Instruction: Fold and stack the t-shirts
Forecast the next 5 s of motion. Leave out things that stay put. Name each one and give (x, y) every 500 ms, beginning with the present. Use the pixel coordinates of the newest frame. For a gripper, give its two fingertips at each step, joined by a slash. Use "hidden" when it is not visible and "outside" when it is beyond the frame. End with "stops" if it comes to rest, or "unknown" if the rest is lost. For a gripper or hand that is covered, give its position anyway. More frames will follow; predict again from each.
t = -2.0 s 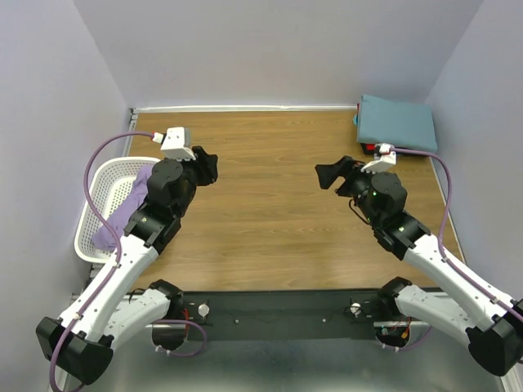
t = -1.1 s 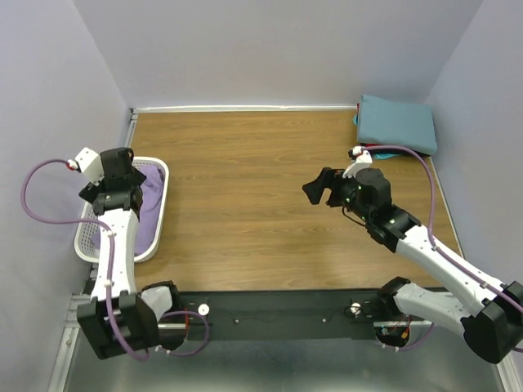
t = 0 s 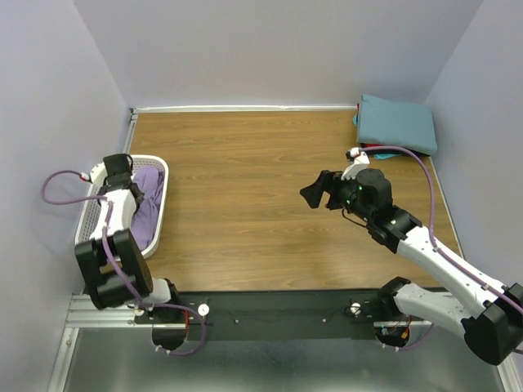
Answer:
purple t-shirt: (131, 209) (100, 106) (250, 140) (269, 196) (269, 196) (269, 196) (269, 196) (270, 196) (272, 197) (266, 187) (264, 164)
robot's left gripper: (133, 205)/(133, 205) (90, 88)/(90, 88) (226, 123)/(239, 119) (232, 184)/(246, 182) (257, 218)/(263, 219) (252, 217)/(261, 217) (249, 220)/(258, 220) (255, 219)/(255, 219) (243, 181)/(243, 181) (180, 137)/(180, 137) (155, 111)/(155, 111)
robot's right gripper: (302, 190)/(323, 188) (299, 189)/(320, 186) (314, 173)/(337, 173) (301, 193)/(324, 194) (289, 214)/(309, 215) (288, 212)/(307, 214) (286, 210)/(305, 212) (287, 208)/(300, 210) (306, 205)/(306, 205) (354, 161)/(354, 161) (404, 128)/(404, 128)

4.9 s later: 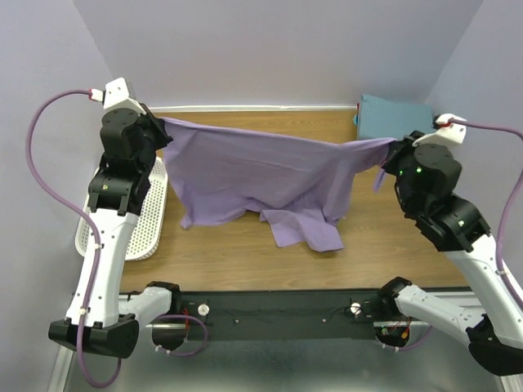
purple t-shirt: (264, 173) (263, 139) (271, 106) (281, 115) (279, 164) (279, 166) stops
robot's left gripper: (160, 120)/(160, 120) (168, 83)/(168, 83) outside (187, 173)/(187, 173) (194, 203)/(195, 202) (187, 201)/(187, 201) (190, 197)/(190, 197) (193, 195)/(193, 195) (194, 202)/(194, 202) (194, 206)/(197, 204) (212, 187)/(215, 184)
robot's right gripper: (394, 141)/(394, 141) (380, 90)/(380, 90) outside (359, 179)/(359, 179) (345, 213)/(358, 219) (358, 207)/(370, 215) (375, 205)/(382, 212) (366, 200)/(371, 205) (377, 205)/(377, 205) (376, 197)/(381, 201) (324, 197)/(330, 198)

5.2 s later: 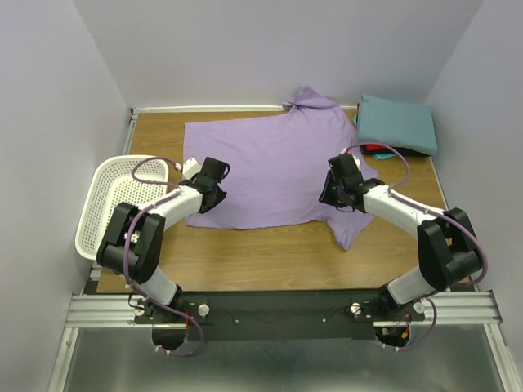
robot's left gripper: (214, 200)/(217, 197) (208, 214)/(211, 212) (201, 225)/(204, 222) (206, 221)/(208, 218) (200, 216)/(202, 215) (188, 213)/(190, 211) (240, 192)/(243, 192) (299, 198)/(302, 198) (323, 205)/(326, 206) (325, 224)/(328, 226) (317, 236)/(319, 237)
robot's right gripper: (320, 199)/(326, 200) (314, 202)/(320, 204) (312, 201)/(318, 203) (322, 200)/(328, 202) (349, 207)/(357, 211) (348, 221)/(356, 226) (343, 231)/(349, 237) (348, 235)/(348, 235) (359, 227)/(359, 227) (361, 227)/(369, 233) (349, 225)/(358, 230)

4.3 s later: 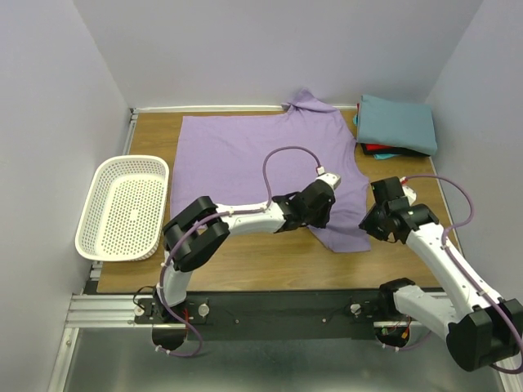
robot's left gripper: (325, 217)/(328, 219) (319, 234)/(322, 235) (309, 240)/(310, 241) (317, 231)/(319, 233) (318, 236)/(320, 237) (307, 241)/(309, 242) (297, 246)/(299, 247) (288, 227)/(290, 228) (229, 202)/(232, 201) (219, 213)/(221, 212) (217, 219)/(217, 219)
robot's right gripper: (362, 226)/(368, 231) (353, 224)/(362, 230) (345, 231)/(353, 236) (344, 238)/(352, 243) (344, 240)/(352, 246) (344, 240)/(352, 246) (344, 240)/(352, 246) (339, 207)/(348, 213) (336, 196)/(344, 201) (340, 205)/(348, 210) (345, 216)/(353, 222)

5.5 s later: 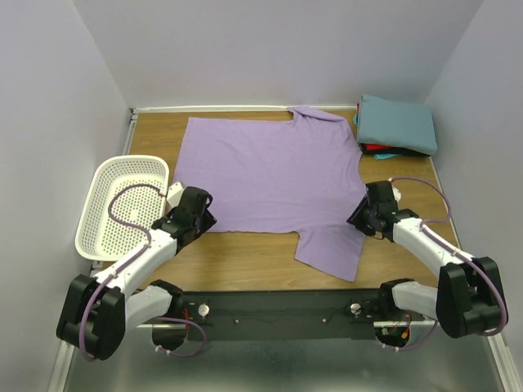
purple t-shirt: (275, 180) (275, 180) (275, 180) (275, 180) (276, 180) (276, 180) (277, 180) (278, 180) (280, 181) (282, 182) (283, 172)
robot's left gripper: (204, 224)/(212, 218) (185, 232)/(197, 221) (176, 237)/(185, 226) (177, 233)/(184, 222) (180, 227)/(180, 227) (180, 214)/(180, 214) (184, 205)/(184, 205) (186, 208)/(186, 208) (184, 214)/(184, 214) (183, 215)/(183, 215) (187, 186)/(187, 186)
robot's right gripper: (349, 220)/(357, 226) (350, 215)/(357, 220) (349, 217)/(357, 222) (345, 218)/(353, 222) (344, 218)/(352, 222) (353, 225)/(361, 232) (363, 229)/(371, 236) (365, 228)/(365, 228) (373, 224)/(373, 224) (373, 221)/(373, 221) (366, 193)/(366, 193)

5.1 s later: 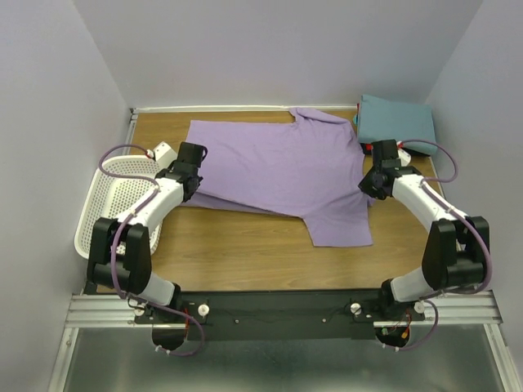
purple t-shirt: (283, 170) (281, 166) (280, 164) (279, 163) stops
robot's left gripper: (187, 184)/(187, 184) (185, 180)/(185, 180) (184, 181)/(184, 181) (184, 179)/(184, 179) (183, 177)/(183, 177) (183, 175)/(183, 175) (183, 174)/(183, 174) (183, 174)/(183, 174) (183, 174)/(183, 174) (182, 174)/(182, 174) (182, 173)/(184, 171)
robot's right gripper: (365, 190)/(365, 190) (362, 175)/(362, 175) (365, 173)/(365, 173) (364, 170)/(364, 170) (365, 167)/(365, 167) (363, 165)/(363, 165) (362, 165)/(362, 165) (361, 168)/(361, 168) (363, 167)/(363, 167) (362, 162)/(362, 162) (357, 161)/(362, 166)

